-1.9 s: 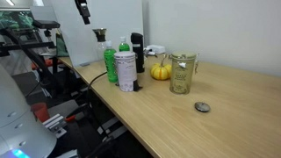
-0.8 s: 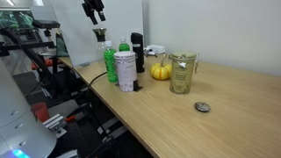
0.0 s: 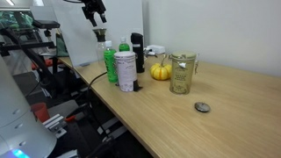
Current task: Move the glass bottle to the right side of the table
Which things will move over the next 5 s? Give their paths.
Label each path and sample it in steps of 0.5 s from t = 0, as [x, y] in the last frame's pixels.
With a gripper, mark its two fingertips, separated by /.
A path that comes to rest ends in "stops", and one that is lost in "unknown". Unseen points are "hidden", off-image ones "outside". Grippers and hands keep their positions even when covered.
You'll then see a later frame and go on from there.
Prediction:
clear glass bottle with metal funnel top: [103, 51] [103, 51] [103, 51] [103, 51] [103, 51] [103, 51] [103, 51] [102, 51] [104, 49] [105, 41] [108, 31]
gripper: [105, 22]/[96, 26] [107, 30]/[101, 32] [108, 31]/[104, 32] [107, 34]/[103, 34] [105, 37]/[103, 36] [104, 37]/[103, 37] [102, 36]/[102, 36] [101, 36]/[101, 36] [103, 35]/[102, 34] [104, 26]/[104, 26] [106, 13]/[106, 13]

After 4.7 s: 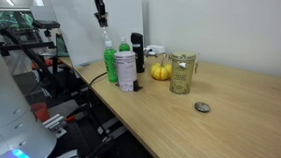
clear glass bottle with metal funnel top: [106, 37] [109, 28] [113, 19] [117, 11] [129, 5] [150, 3] [155, 2] [154, 3] [145, 3] [135, 13] [138, 21]
gripper: [104, 21]/[104, 21] [107, 11]/[107, 10] outside outside outside outside outside outside outside outside outside

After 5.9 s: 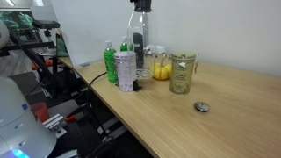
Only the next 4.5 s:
clear glass bottle with metal funnel top: [142, 35] [139, 45] [149, 56] [156, 68] [155, 70] [155, 73] [156, 73] stops
gripper: [135, 0]/outside [134, 16]/[138, 15] [145, 31]/[148, 29] [153, 43]/[156, 41] [153, 48]/[156, 46] [150, 50]/[159, 44] [144, 48]/[163, 36] [142, 42]/[163, 28] [141, 27]/[162, 12] [136, 21]/[154, 5]

